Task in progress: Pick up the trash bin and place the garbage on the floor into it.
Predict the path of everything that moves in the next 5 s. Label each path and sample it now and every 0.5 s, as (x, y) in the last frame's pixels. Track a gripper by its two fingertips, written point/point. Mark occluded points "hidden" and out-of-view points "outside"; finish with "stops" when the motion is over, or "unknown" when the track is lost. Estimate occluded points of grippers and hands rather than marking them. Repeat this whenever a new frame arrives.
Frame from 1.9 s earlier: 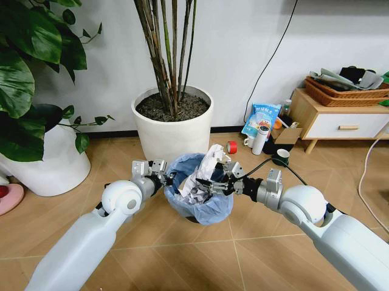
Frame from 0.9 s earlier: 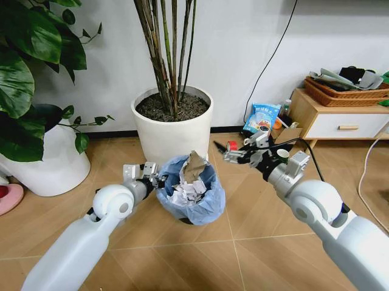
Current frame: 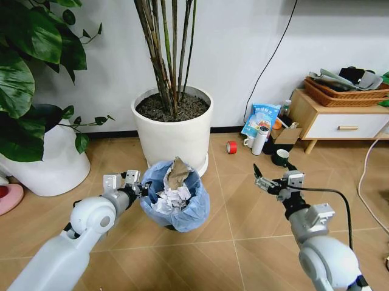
robot's right gripper: (283, 161)/(256, 165) (283, 169)/(255, 172) (283, 172)/(255, 175) (280, 174)/(252, 179) (277, 175)/(249, 180) (277, 174)/(250, 179) (276, 175)/(249, 180) (274, 175)/(248, 180) stops

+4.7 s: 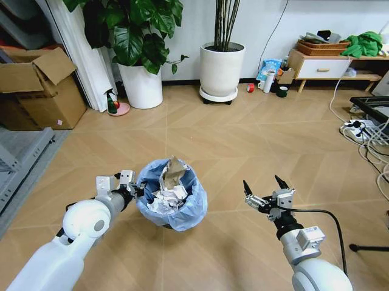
trash bin with blue liner: (172, 195) (173, 195) (172, 195) (171, 195) (170, 196) (170, 196) (170, 196) (157, 198) (144, 199) (134, 200) (135, 202)
crumpled white and brown paper: (173, 175) (173, 175) (173, 175) (171, 176) (171, 176) (171, 177) (170, 177) (155, 179) (141, 182) (129, 184) (130, 186)
robot's left gripper: (146, 183)/(146, 183) (147, 183)/(147, 183) (147, 183)/(147, 183) (146, 183)/(146, 183) (144, 184)/(144, 184) (143, 184)/(144, 184) (144, 184)/(144, 184) (128, 187)/(128, 187) (111, 195)/(111, 195) (110, 200)/(110, 200) (109, 203)/(112, 202)

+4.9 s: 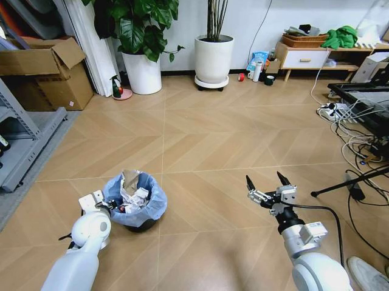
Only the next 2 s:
robot's left gripper: (110, 202)/(110, 202) (103, 203)/(115, 197) (98, 184)/(120, 175) (104, 184)/(131, 184) (102, 191)/(132, 190)
robot's right gripper: (275, 173)/(249, 177) (277, 172)/(250, 176) (287, 167)/(259, 169) (307, 168)/(278, 167) (322, 174)/(289, 173)

